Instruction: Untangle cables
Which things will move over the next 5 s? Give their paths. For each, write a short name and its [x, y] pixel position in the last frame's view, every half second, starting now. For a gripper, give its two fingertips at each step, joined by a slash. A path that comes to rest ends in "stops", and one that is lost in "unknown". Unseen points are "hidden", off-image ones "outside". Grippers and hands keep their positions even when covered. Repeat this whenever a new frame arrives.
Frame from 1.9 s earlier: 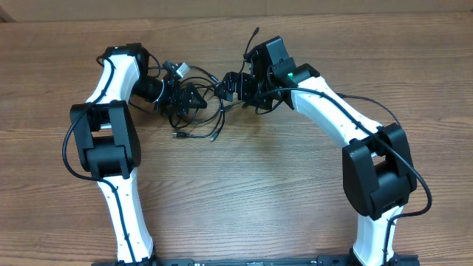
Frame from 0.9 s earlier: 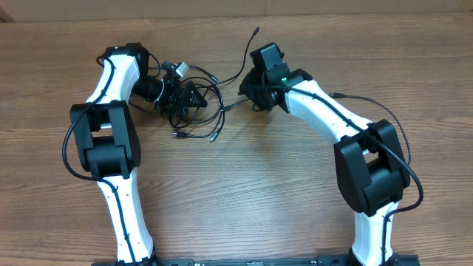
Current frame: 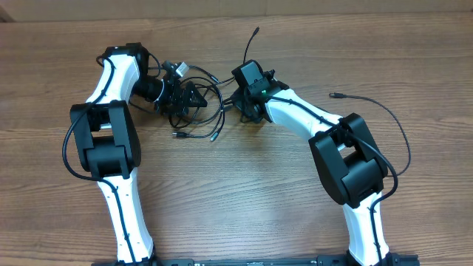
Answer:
thin black cable: [346, 131] [362, 125] [378, 124] [392, 123] stops
black USB cable with silver plug: [208, 93] [208, 93] [208, 93] [208, 93] [208, 93] [208, 93] [210, 95] [214, 98] [202, 82] [215, 94] [222, 94]
coiled black cable: [197, 107] [197, 107] [197, 107] [197, 107] [197, 107] [197, 107] [200, 110] [205, 113] [191, 94] [198, 107] [204, 108]
robot's left gripper: [190, 111]/[207, 104] [190, 111]/[207, 104] [190, 111]/[207, 104] [190, 111]/[207, 104] [190, 111]/[207, 104] [190, 110]/[207, 104] [197, 108]/[202, 107] [211, 113]/[211, 113] [196, 86]/[197, 86] [186, 83]/[199, 84] [166, 84]/[208, 87]
robot's right gripper: [241, 103]/[244, 106] [274, 100]/[274, 100] [341, 109]/[341, 109] [347, 103]/[366, 125] [347, 94]/[373, 115] [334, 93]/[334, 93] [321, 120]/[321, 120] [285, 131]/[285, 131] [279, 132]/[279, 132] stops

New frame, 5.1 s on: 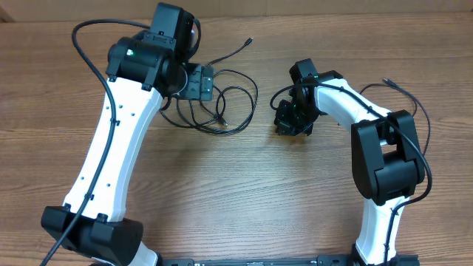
robot's left gripper: [159, 86]/[201, 87] [133, 106]/[171, 96] [138, 107]/[175, 97] stops
robot's right gripper: [279, 133]/[279, 133] [272, 130]/[280, 133] [271, 138]/[271, 138] [231, 121]/[231, 122] [209, 107]/[216, 110] [205, 113]/[214, 117] [205, 117]/[212, 121] [212, 118]/[214, 119] [209, 123]/[214, 124] [209, 127]/[217, 130] [215, 128]/[224, 132]

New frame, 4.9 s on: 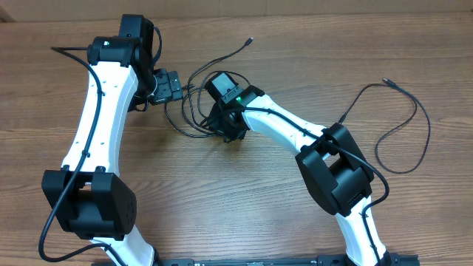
black USB cable with silver plug: [220, 95] [221, 96] [226, 96] [238, 96] [238, 95] [234, 95] [233, 94] [232, 92] [236, 92] stops
coiled black cable: [206, 113] [209, 114] [219, 116] [238, 119] [239, 120] [231, 120] [225, 115] [217, 109] stops
robot's right gripper: [215, 129]/[224, 132] [218, 130]/[229, 133] [246, 124]/[261, 128] [285, 117]/[301, 124] [257, 118]/[277, 122] [248, 117]/[264, 118] [231, 120]/[236, 120] [221, 119]/[235, 115] [246, 75]/[260, 75] [252, 84]/[262, 84] [259, 93]/[264, 93]

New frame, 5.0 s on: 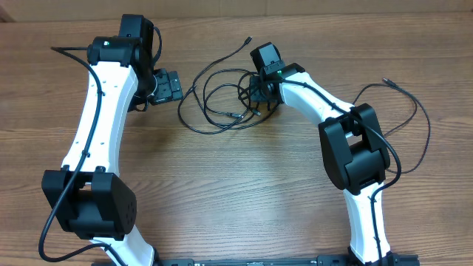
black USB cable with silver plug: [236, 92] [237, 92] [239, 92] [244, 90] [247, 99] [246, 107] [244, 109] [248, 106] [259, 100] [262, 77] [276, 64]
coiled black cable: [219, 109] [219, 110] [217, 113] [215, 114] [216, 116] [217, 117] [217, 117] [218, 118] [222, 118] [247, 124] [248, 127]
robot's right gripper: [259, 93]/[264, 93] [256, 95]/[256, 95] [253, 90]/[253, 90] [230, 82]/[230, 82] [268, 92]/[268, 92] [278, 124]/[278, 124] [270, 124]/[272, 125] [263, 128]/[263, 128] [263, 93]/[263, 93] [282, 60]/[282, 60] [300, 18]/[300, 18]

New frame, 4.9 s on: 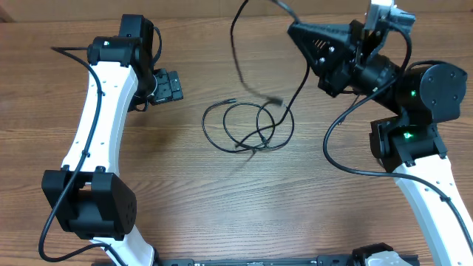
black USB cable with silver plug: [270, 68] [299, 50] [361, 69] [373, 99] [380, 114] [385, 131] stops
robot's right gripper: [296, 25]/[296, 25] [337, 4]/[337, 4] [426, 17]/[426, 17] [445, 75]/[445, 75] [454, 130]/[454, 131] [457, 121]/[452, 146] [386, 96]/[391, 106] [318, 100]/[327, 110] [302, 113]/[309, 122] [300, 116]/[306, 124] [301, 119]/[305, 125]

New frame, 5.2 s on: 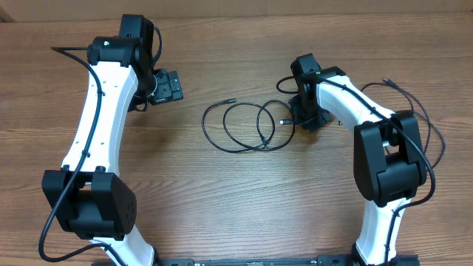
black USB cable with silver plug: [386, 133] [386, 134] [391, 131] [394, 131] [398, 130] [401, 130] stops
robot's right gripper: [301, 119]/[305, 124] [303, 122]/[303, 122] [315, 106]/[315, 106] [353, 94]/[353, 94] [367, 99]/[370, 103] [333, 101]/[345, 115] [293, 114]/[309, 126] [275, 133]/[297, 147] [269, 136]/[287, 150] stops

